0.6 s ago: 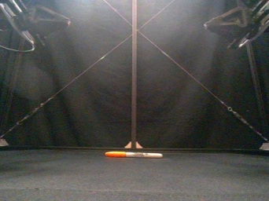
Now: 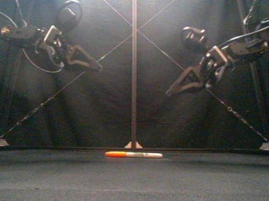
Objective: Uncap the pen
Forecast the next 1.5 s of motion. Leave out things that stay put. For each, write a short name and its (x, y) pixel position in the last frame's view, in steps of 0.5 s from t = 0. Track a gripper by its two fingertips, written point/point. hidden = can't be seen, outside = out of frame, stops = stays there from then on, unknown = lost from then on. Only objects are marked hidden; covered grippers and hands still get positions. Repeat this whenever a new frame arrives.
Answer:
orange-capped marker pen: (134, 155) (134, 153) (133, 144) (128, 134)
robot's left gripper: (95, 72)/(94, 69) (95, 99)/(93, 94) (102, 114)/(101, 111) (101, 123)/(99, 121)
robot's right gripper: (165, 93)/(164, 96) (148, 137)/(149, 139) (146, 127)/(147, 128) (144, 121)/(144, 123)

